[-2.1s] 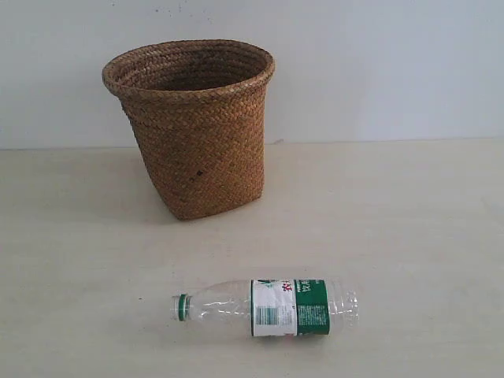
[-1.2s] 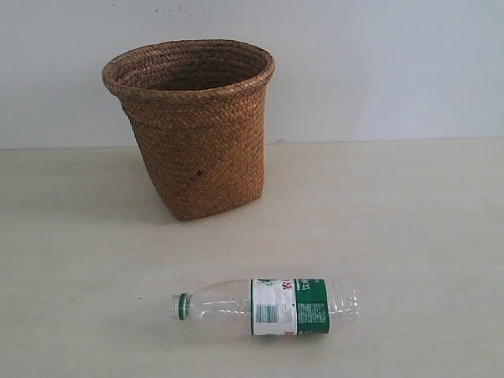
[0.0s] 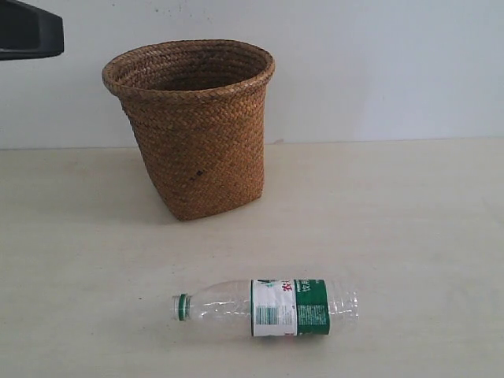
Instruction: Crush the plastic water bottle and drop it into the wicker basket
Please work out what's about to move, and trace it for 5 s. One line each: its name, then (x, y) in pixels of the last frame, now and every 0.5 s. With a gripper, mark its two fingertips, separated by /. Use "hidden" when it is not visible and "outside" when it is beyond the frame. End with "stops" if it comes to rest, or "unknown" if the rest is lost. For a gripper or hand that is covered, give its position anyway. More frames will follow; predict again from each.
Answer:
clear plastic water bottle: (266, 308) (266, 308) (266, 308) (266, 308) (266, 308) (266, 308) (266, 308) (267, 308) (261, 310) (255, 312) (252, 309)
robot's left gripper: (54, 31)/(55, 30) (42, 26)/(44, 25) (90, 123)/(91, 126) (178, 231)/(176, 273) (173, 284)/(166, 325) (186, 285)/(182, 326) (189, 298)/(185, 338) (194, 304)/(193, 329) (184, 311)/(181, 336) (177, 313)/(174, 338) (171, 310)/(166, 335)

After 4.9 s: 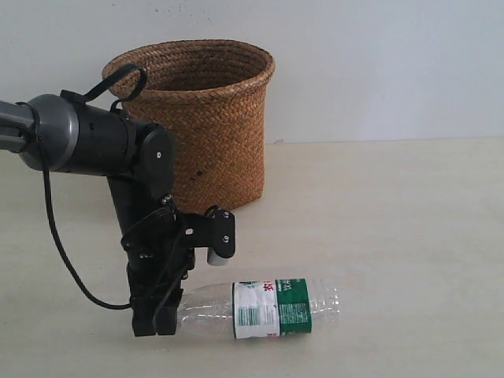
clear plastic water bottle: (250, 310) (260, 306) (277, 298) (265, 313) (259, 321) stops
robot's left gripper: (171, 310)/(166, 335) (181, 313)/(179, 338) (197, 315)/(197, 339) (182, 322)/(181, 347) (174, 328)/(172, 353) (174, 328)/(171, 353) stops
robot's right gripper: outside outside (476, 138)/(476, 138) (381, 220)/(381, 220) (337, 278)/(337, 278) (311, 254)/(311, 254) (309, 273)/(309, 273) (309, 302)/(309, 302) (301, 282)/(301, 282) (311, 298)/(311, 298) (295, 327)/(295, 327)

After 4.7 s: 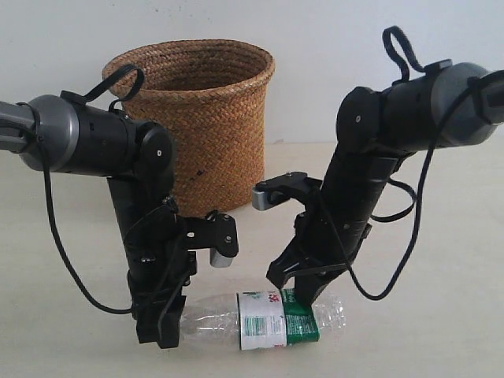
robot's right gripper: (306, 307)/(306, 307) (293, 325)/(293, 325) (295, 280)/(295, 280) (278, 308)/(278, 308) (283, 292)/(283, 292) (280, 291)/(280, 291) (283, 299)/(283, 299) (284, 302)/(284, 302) (281, 298)/(281, 298) (288, 294)/(288, 294) (315, 187)/(315, 187)

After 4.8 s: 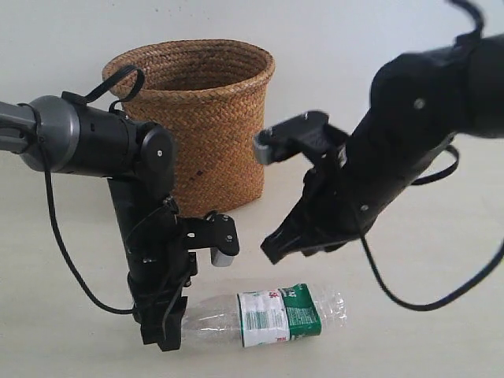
clear plastic water bottle: (258, 318) (257, 318) (254, 314) (242, 267) (217, 158) (205, 90) (236, 128) (228, 84) hidden hidden hidden
robot's left gripper: (173, 328)/(172, 353) (172, 327)/(171, 352) (170, 326)/(168, 351) (159, 284)/(156, 309) (127, 145)/(126, 173) (111, 88)/(115, 116) (135, 196)/(142, 221) outside outside/(115, 60) (99, 63)/(102, 66) (36, 59)/(39, 62)
robot's right gripper: (304, 249)/(304, 249) (379, 130)/(379, 130) (498, 265)/(498, 265) (494, 305)/(494, 305) stops

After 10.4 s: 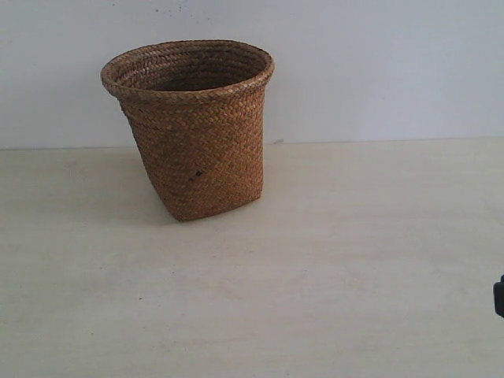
robot's right gripper: (494, 306)/(494, 306) (493, 289)/(493, 289) outside outside outside stops

